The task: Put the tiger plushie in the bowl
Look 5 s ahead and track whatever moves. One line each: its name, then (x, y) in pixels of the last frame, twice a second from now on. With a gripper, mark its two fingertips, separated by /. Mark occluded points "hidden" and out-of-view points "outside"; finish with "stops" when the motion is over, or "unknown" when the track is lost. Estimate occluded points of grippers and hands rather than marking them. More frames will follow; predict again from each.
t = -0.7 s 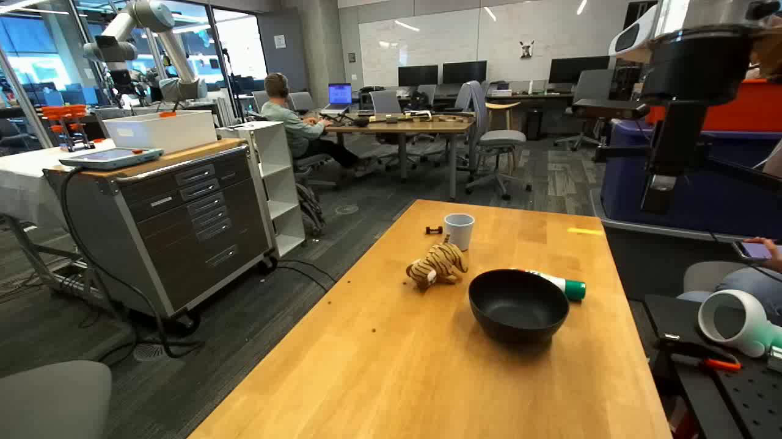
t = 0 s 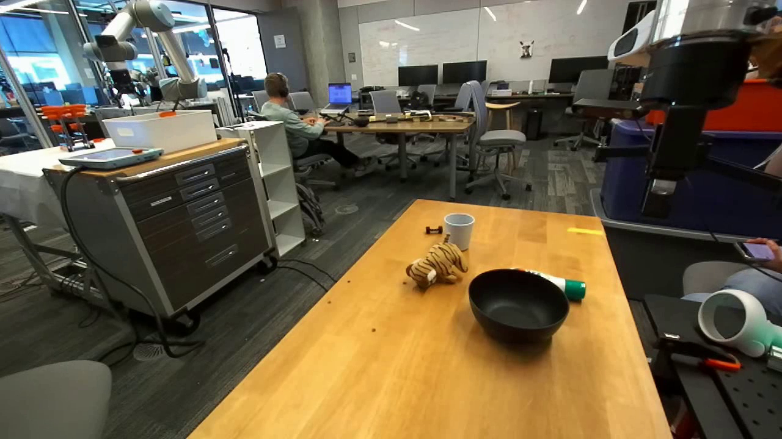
tiger plushie: (436, 265) (436, 265) (436, 265) (436, 265) (436, 265) (436, 265) (436, 265) (437, 266) (438, 266) (435, 260) (423, 240)
gripper: (649, 209)/(652, 217) (613, 197)/(604, 204) (545, 201)/(516, 208) (494, 201)/(457, 207) (478, 187)/(439, 192) (469, 205)/(433, 211) (465, 230)/(431, 237) (462, 244)/(435, 251) (450, 249)/(442, 251) (444, 245)/(440, 246) (431, 219)/(427, 220)

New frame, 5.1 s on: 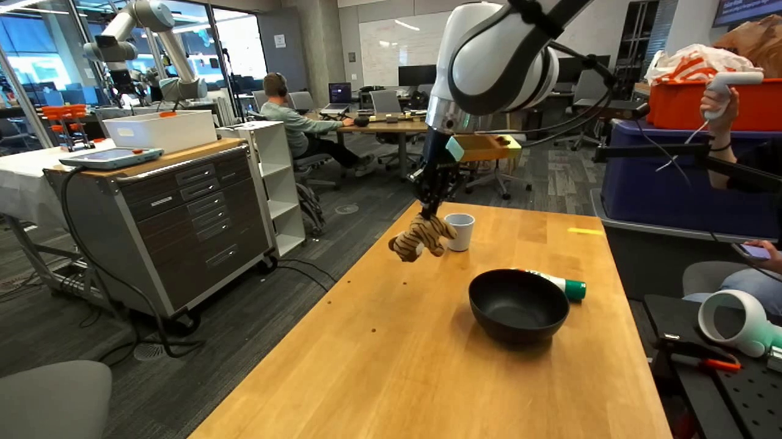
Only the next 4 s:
tiger plushie: (422, 237) (447, 248) (476, 266) (507, 284) (533, 300) stops
gripper: (431, 217)/(427, 218) (454, 223)/(451, 224) (502, 246)/(500, 247) (524, 261)/(522, 263) (531, 276)/(530, 278) (528, 267)/(520, 279) (520, 248)/(507, 265) (520, 227)/(508, 241) (537, 225)/(532, 239)

